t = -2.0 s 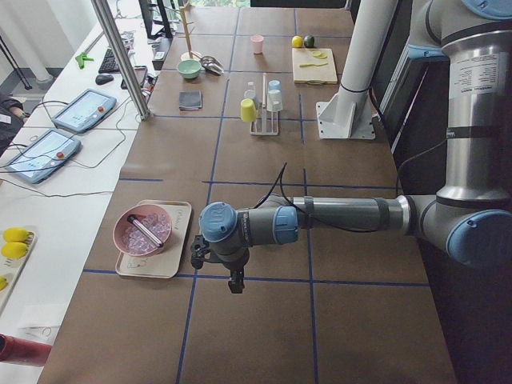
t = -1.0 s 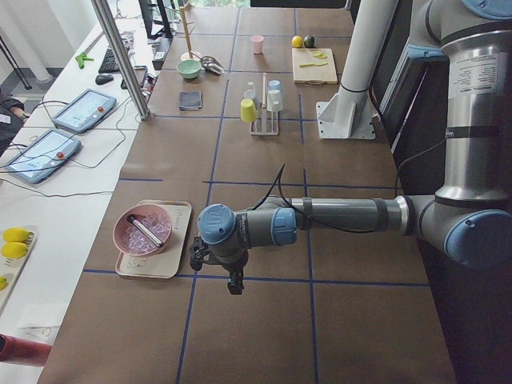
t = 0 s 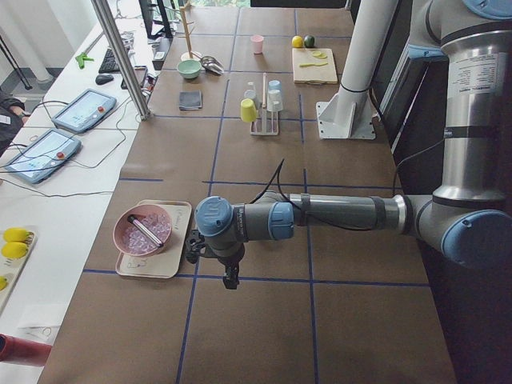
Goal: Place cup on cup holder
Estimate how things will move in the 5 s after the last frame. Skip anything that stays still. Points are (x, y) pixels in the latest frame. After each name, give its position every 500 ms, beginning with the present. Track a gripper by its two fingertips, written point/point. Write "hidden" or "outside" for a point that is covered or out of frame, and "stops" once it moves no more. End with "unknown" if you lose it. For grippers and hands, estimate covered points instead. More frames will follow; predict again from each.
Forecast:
robot's left gripper: (236, 282)/(240, 253) (224, 258)/(228, 231) (211, 225)/(219, 201) (216, 202)/(229, 184) (218, 198)/(232, 182) (223, 207)/(236, 191) (231, 216)/(243, 199) (235, 224)/(248, 207) (240, 227)/(251, 210) (243, 231)/(253, 213) (245, 234)/(254, 216)
robot's right gripper: (259, 7)/(260, 1) (259, 6)/(260, 1) (256, 4)/outside (253, 9)/(250, 2) (251, 24)/(245, 17) (251, 38)/(244, 29) (256, 47)/(246, 40) (257, 47)/(246, 40) (260, 45)/(248, 39) (260, 48)/(248, 42) (260, 49)/(248, 43)

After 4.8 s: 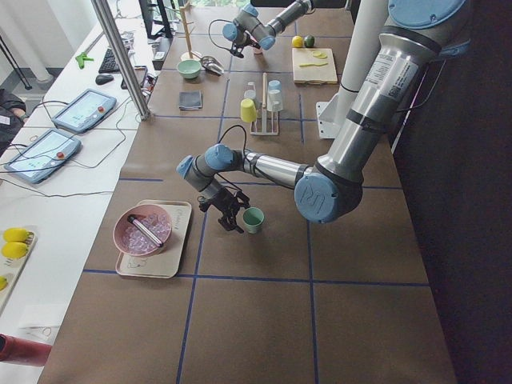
green cup: (253, 220) (253, 220) (254, 220) (256, 221) (257, 220) (256, 213) (249, 184) (243, 156) (237, 132) (234, 116) (230, 99)
robot's left gripper: (244, 233)/(254, 215) (248, 233)/(256, 215) (253, 232)/(261, 214) (256, 234)/(262, 216) (256, 235)/(263, 217) (259, 230)/(264, 217) (254, 211)/(260, 198) (242, 174)/(250, 162) (230, 143)/(241, 133) (218, 122)/(230, 114) (217, 99)/(230, 92)

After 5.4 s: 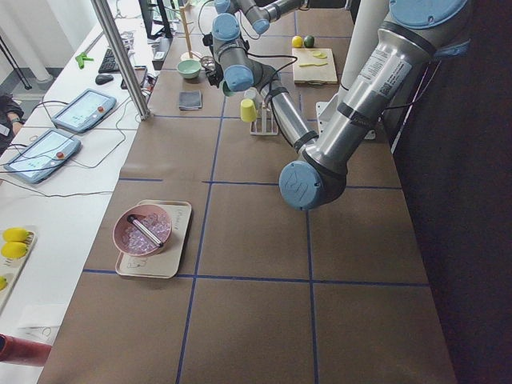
green cup: (228, 87) (239, 83) (249, 78) (260, 74) (264, 78) (267, 81) (271, 83) (274, 84) (274, 86) (274, 89) (274, 96)
pink cup: hidden hidden hidden (237, 54) (240, 60) (243, 65) (244, 68) (246, 72) (247, 74) (248, 75) (249, 79)
robot's left gripper: (219, 87)/(233, 82) (227, 75)/(242, 73) (244, 66)/(258, 66) (256, 74)/(270, 73) (255, 88)/(269, 85) (261, 84)/(275, 81) (268, 86)/(282, 82) (268, 88)/(281, 85) (265, 91)/(278, 87) (266, 94)/(279, 90) (266, 96)/(279, 92)
robot's right gripper: (248, 56)/(239, 53) (235, 58)/(226, 56) (231, 57)/(220, 55) (243, 63)/(230, 61) (247, 70)/(235, 68) (251, 76)/(239, 73) (253, 79)/(241, 76) (252, 80)/(240, 77) (251, 82)/(239, 80) (253, 84)/(241, 82) (255, 85)/(243, 82)

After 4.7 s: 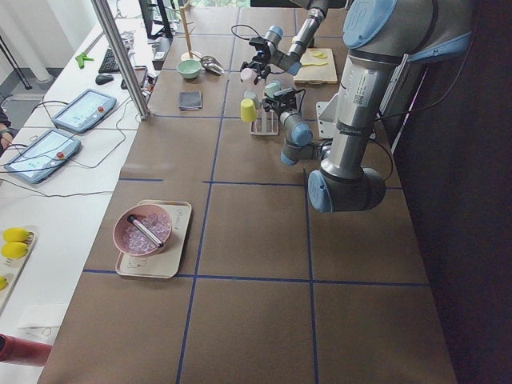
green cup: (274, 90) (274, 98) (275, 107) (275, 112) (276, 111) (277, 110) hidden hidden hidden (277, 110) (277, 110)
pink cup: (249, 76) (249, 80) (250, 85) stops
robot's left gripper: (266, 95)/(279, 91) (266, 97)/(280, 92) (264, 97)/(282, 92) (260, 82)/(279, 77) (253, 77)/(272, 71) (252, 87)/(271, 82) (249, 108)/(267, 103) (240, 141)/(256, 133) (222, 183)/(234, 167) (213, 216)/(221, 196) (225, 252)/(226, 227)
robot's right gripper: (254, 85)/(242, 82) (255, 85)/(243, 82) (256, 83)/(240, 80) (253, 73)/(239, 70) (238, 51)/(229, 46) (236, 31)/(235, 25) (249, 12)/(251, 6) (258, 2)/outside (263, 2)/outside stops

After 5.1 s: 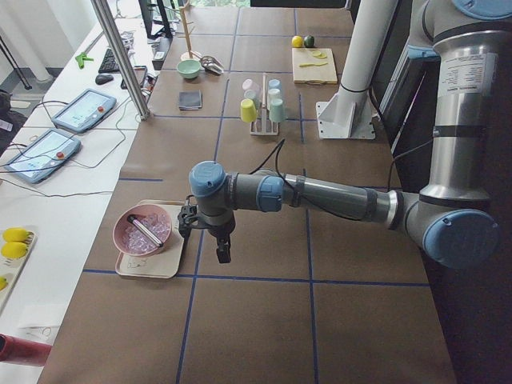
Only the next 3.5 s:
robot's left gripper: (228, 260)/(228, 234) (242, 284)/(241, 255) (242, 284)/(242, 255) (241, 278)/(242, 249) stops

